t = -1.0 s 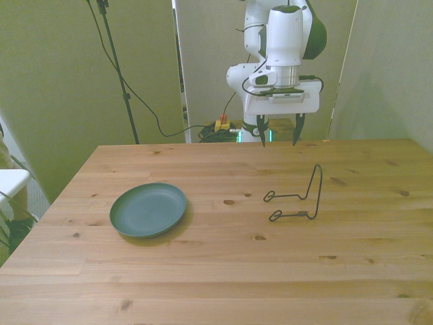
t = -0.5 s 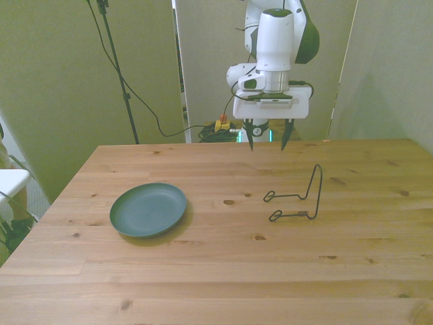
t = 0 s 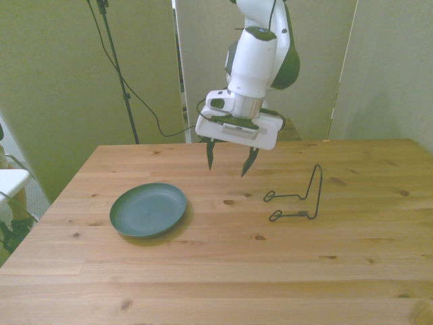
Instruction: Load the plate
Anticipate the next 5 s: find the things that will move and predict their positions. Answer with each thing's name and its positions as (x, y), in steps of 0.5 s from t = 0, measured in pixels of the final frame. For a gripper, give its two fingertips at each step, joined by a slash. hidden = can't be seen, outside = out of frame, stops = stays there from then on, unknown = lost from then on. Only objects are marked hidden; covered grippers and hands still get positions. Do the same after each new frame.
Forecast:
teal plate: (148, 210) (148, 210) (148, 210) (148, 210) (148, 210) (148, 210) (141, 210) (137, 206) (187, 177) (237, 149) (260, 135)
robot gripper: (210, 171)/(242, 177) (187, 189)/(218, 200) (176, 193)/(207, 207) (168, 199)/(198, 214) (164, 199)/(193, 215) (164, 202)/(183, 213) (166, 209)/(174, 213) (167, 211)/(170, 212) (215, 171)/(219, 170) (264, 130)/(267, 129) (282, 109)/(286, 107)

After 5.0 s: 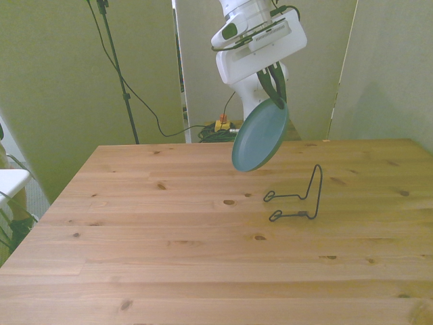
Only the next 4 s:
teal plate: (260, 135) (277, 141) (288, 151) (298, 162) (303, 171) (306, 175) (307, 177) (307, 178) (308, 180)
robot gripper: (282, 109)/(286, 107) (294, 112)/(297, 109) (302, 120)/(305, 117) (311, 129)/(313, 126) (316, 138)/(319, 136) (319, 143)/(322, 140) (319, 144)/(323, 140) (318, 145)/(325, 138) (317, 146)/(327, 135)

